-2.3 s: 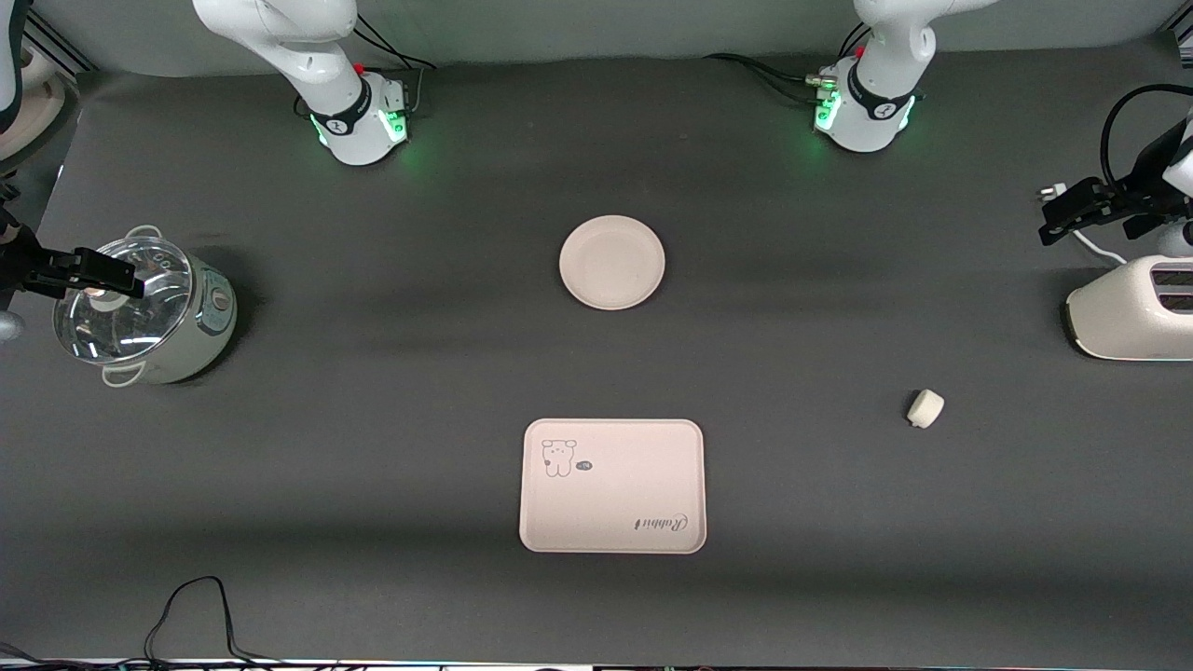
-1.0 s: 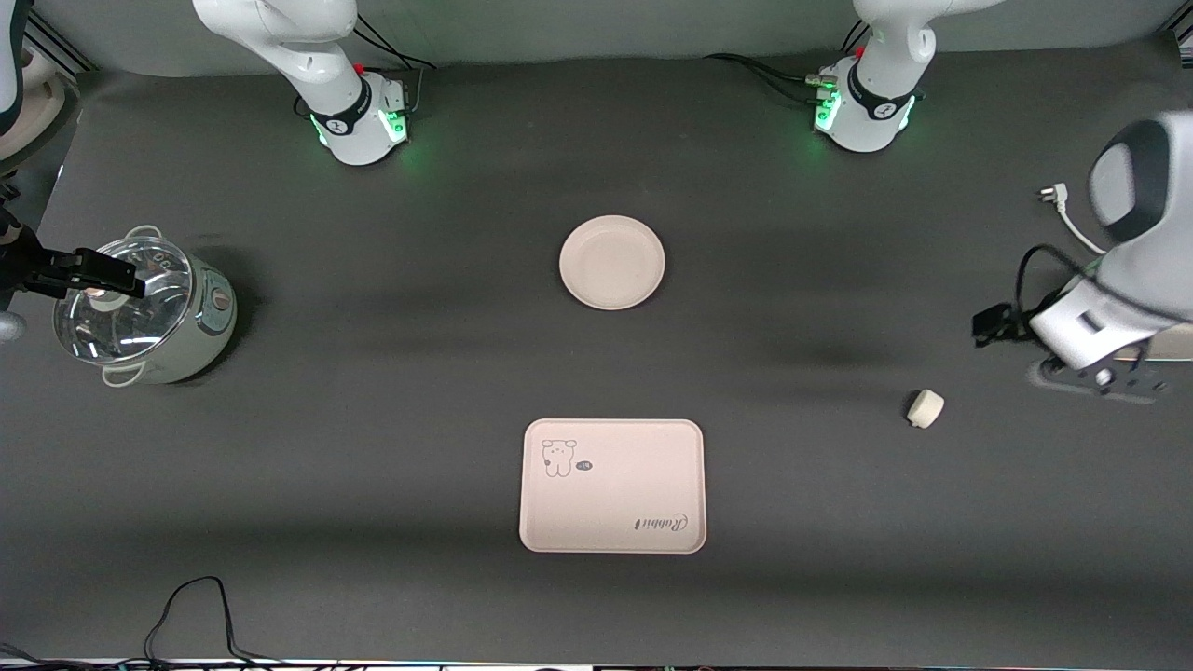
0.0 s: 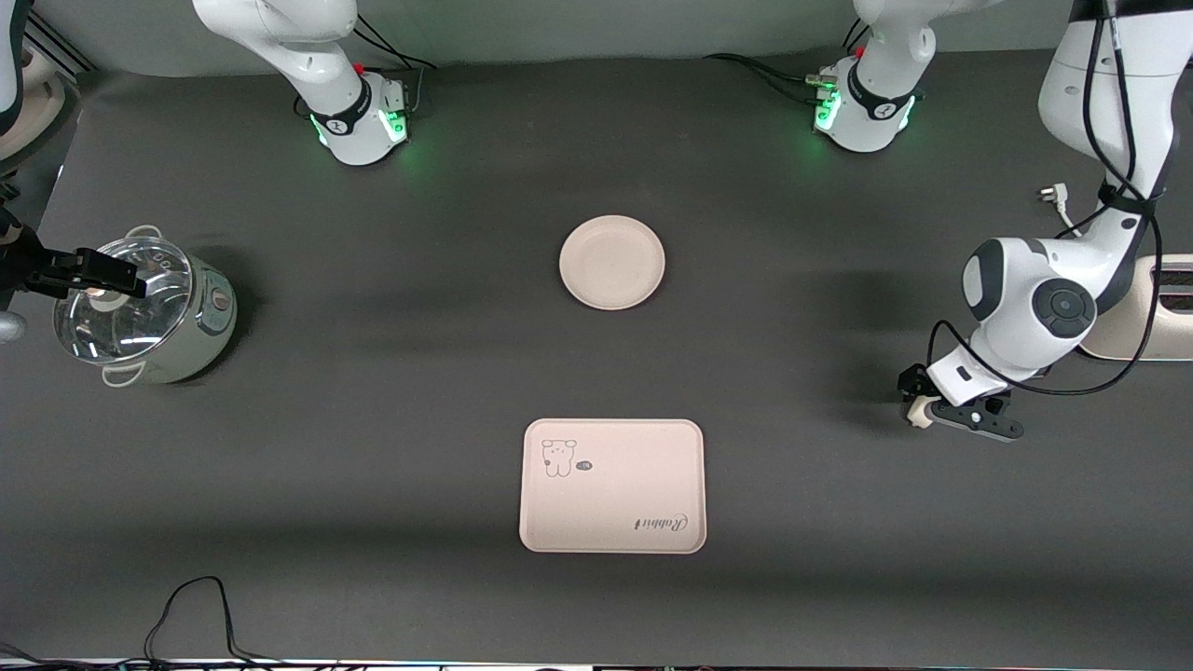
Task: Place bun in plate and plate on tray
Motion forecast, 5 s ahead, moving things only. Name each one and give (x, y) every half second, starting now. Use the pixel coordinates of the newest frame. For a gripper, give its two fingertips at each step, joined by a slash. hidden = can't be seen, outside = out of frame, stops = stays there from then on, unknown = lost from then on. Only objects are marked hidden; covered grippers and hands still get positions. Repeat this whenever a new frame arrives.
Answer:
small white bun: (925, 408) (925, 408) (926, 408) (890, 345) hidden hidden hidden hidden hidden hidden hidden
robot's left gripper: (908, 398)/(961, 413) (910, 401)/(945, 411) (924, 405)/(932, 407) (889, 339)/(901, 340) (768, 245)/(781, 244) (646, 228)/(657, 227) (618, 235)/(631, 234) (610, 243)/(626, 242) (602, 250)/(638, 246) (596, 252)/(642, 245) (610, 272)/(659, 261)

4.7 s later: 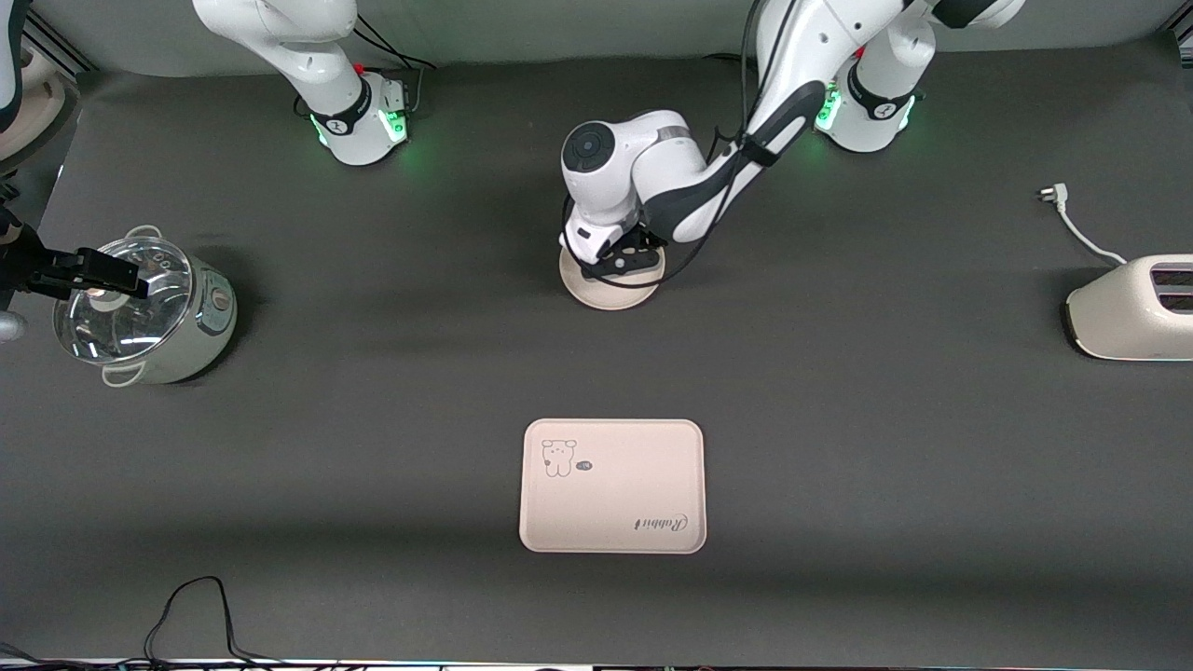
robot's left gripper: (603, 262)/(650, 253) (620, 277)/(673, 265) (752, 334)/(814, 316) (977, 369)/(1045, 350) (1079, 342)/(1155, 328) (1118, 332)/outside (1095, 312)/(1175, 301) (1058, 277)/(1135, 269) (1047, 268)/(1123, 262) (1041, 269)/(1117, 264) (1028, 271)/(1103, 267)
robot's right gripper: (72, 292)/(143, 291) (124, 283)/(189, 279) (220, 265)/(285, 261) (344, 248)/(408, 247) (488, 194)/(549, 189) (510, 229)/(565, 225) (537, 264)/(584, 260) (535, 276)/(578, 273) (542, 272)/(584, 270) (559, 273)/(569, 272) (565, 272)/(567, 272)

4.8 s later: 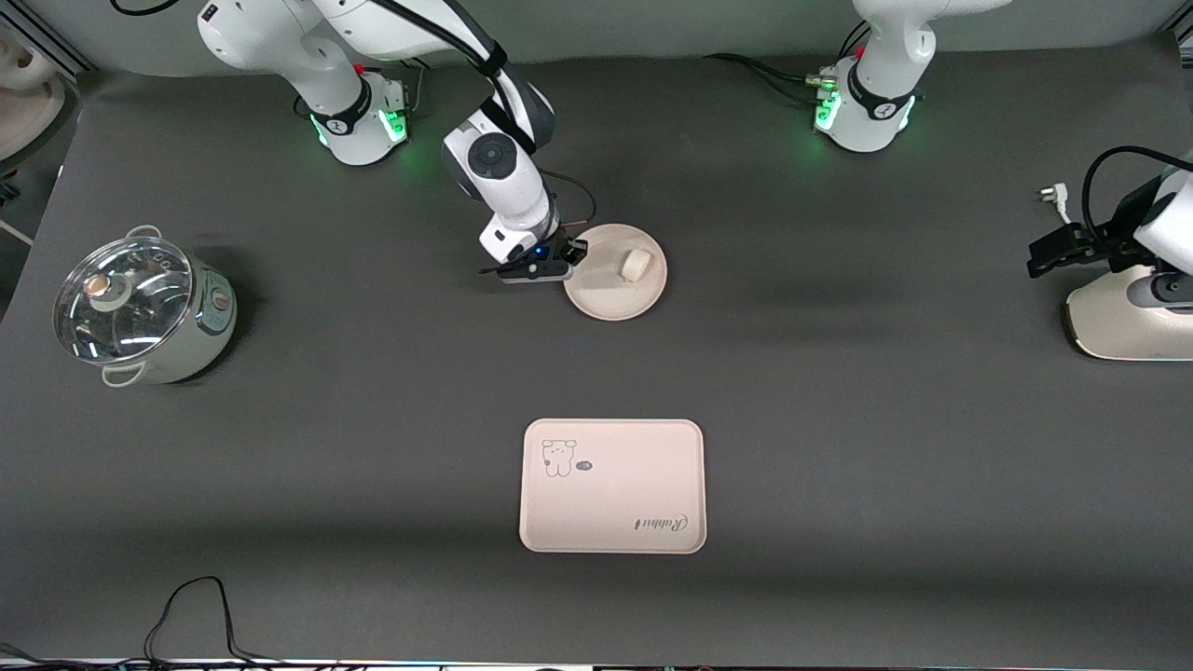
small white bun: (636, 265) (632, 266) (630, 239) (636, 296) (643, 362) (649, 444) (649, 465) (649, 481) stops
round cream plate: (615, 272) (612, 272) (606, 248) (611, 305) (616, 371) (619, 455) (621, 475) (623, 490) stops
robot's right gripper: (565, 272)/(567, 272) (561, 272)/(563, 271) (548, 251)/(551, 250) (552, 275)/(554, 275) (550, 376)/(552, 376) (559, 459)/(561, 459) (561, 488)/(563, 488) (568, 484)/(571, 484) (561, 486)/(578, 486) (536, 465)/(585, 468) (380, 398)/(437, 400)

